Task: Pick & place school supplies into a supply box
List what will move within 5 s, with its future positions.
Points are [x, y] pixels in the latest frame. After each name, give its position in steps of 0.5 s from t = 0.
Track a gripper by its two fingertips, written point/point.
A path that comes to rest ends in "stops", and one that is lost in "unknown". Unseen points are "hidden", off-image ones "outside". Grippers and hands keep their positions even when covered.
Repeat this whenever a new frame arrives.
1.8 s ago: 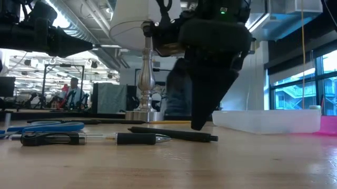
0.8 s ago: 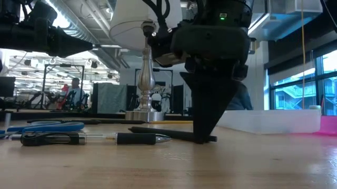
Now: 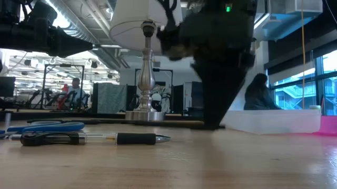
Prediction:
black pen: [175, 125] [232, 85] [259, 75] hidden hidden hidden hidden hidden hidden hidden hidden
robot's right gripper: [212, 129]/[213, 128] [261, 83]/[262, 82] [282, 76]/[285, 75] [295, 107]/[299, 105] [282, 108]/[287, 107] [290, 128]/[295, 126] [296, 131]/[303, 129] [293, 111]/[302, 107] [258, 81]/[262, 78] [224, 64]/[225, 65] [216, 83]/[215, 83]

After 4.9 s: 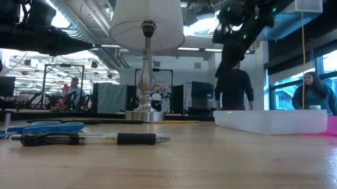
robot's right gripper: [216, 76]/[216, 77] [204, 94]/[203, 93] [202, 95]/[201, 94] [204, 105]/[202, 104] [200, 109]/[198, 108] [199, 118]/[198, 116] [197, 117]/[195, 115] [197, 117]/[195, 115] [198, 126]/[196, 125] [202, 128]/[202, 127] [209, 129]/[208, 129]

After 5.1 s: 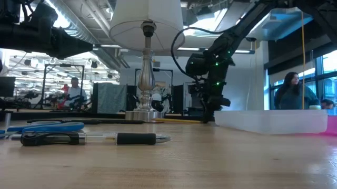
yellow pencil: [179, 121] [193, 122] stops
robot's right gripper: [211, 130]/[211, 129] [229, 128]/[228, 128] [226, 129]/[225, 128] [227, 129]/[224, 128] [228, 129]/[226, 128] [229, 128]/[227, 127] [230, 128]/[227, 127] [233, 128]/[230, 127] [229, 129]/[226, 128] stops

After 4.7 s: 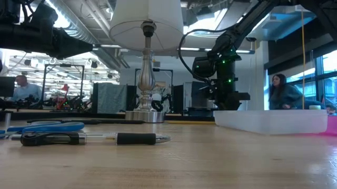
yellow pencil: [193, 122] [193, 122] [193, 122] [193, 122] [193, 122] [193, 122] [193, 122] [194, 121] [197, 117] [212, 111] [232, 97]
robot's right gripper: [228, 129]/[225, 128] [228, 129]/[226, 128] [228, 129]/[225, 128] [227, 127]/[225, 126] [227, 126]/[224, 125] [226, 126]/[223, 125] [224, 125]/[222, 124] [221, 124]/[221, 124] [225, 113]/[224, 113] [240, 99]/[240, 99] [257, 70]/[257, 70]

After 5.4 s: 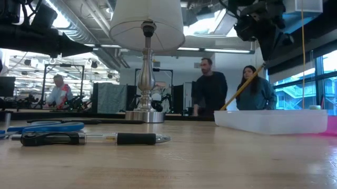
yellow pencil: [241, 90] [249, 87] [256, 102] hidden hidden hidden hidden hidden hidden hidden hidden
robot's left gripper: [91, 50]/[92, 50] [91, 49]/[92, 50] [91, 50]/[92, 50] [91, 50]/[92, 50] [91, 49]/[92, 50] [92, 50]/[92, 49] [92, 45]/[90, 41] [90, 37]/[84, 31] [92, 48]/[87, 40] [94, 68]/[93, 61] [100, 94]/[100, 92]
robot's right gripper: [267, 59]/[267, 60] [272, 63]/[273, 63] [293, 84]/[293, 84] [284, 116]/[284, 116] [284, 108]/[289, 105] [272, 76]/[276, 75] [239, 65]/[240, 68] [235, 56]/[235, 59] [233, 56]/[234, 58] [232, 55]/[233, 57] [227, 53]/[230, 55]

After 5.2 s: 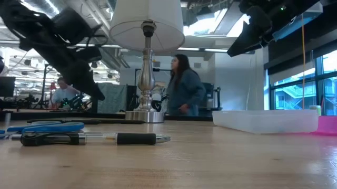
black pen: [116, 122] [116, 122] [116, 122] [118, 122] [121, 121] [152, 85] [158, 74] [158, 74] [158, 74] [158, 75] [190, 90]
robot's left gripper: [103, 99]/[104, 99] [102, 116]/[101, 117] [100, 124]/[98, 126] [99, 125]/[98, 126] [106, 120]/[106, 121] [135, 87]/[134, 86] [140, 77]/[140, 77] [141, 77]/[140, 77] [140, 78]/[140, 78] [140, 78]/[140, 78] [139, 81]/[138, 82]
robot's right gripper: [227, 53]/[230, 55] [228, 54]/[230, 55] [228, 54]/[230, 55] [230, 56]/[231, 57] [229, 54]/[229, 56] [208, 38]/[205, 40] [187, 40]/[185, 44] [172, 70]/[169, 66] [165, 78]/[163, 74] [165, 77]/[164, 75] [192, 89]/[192, 87]

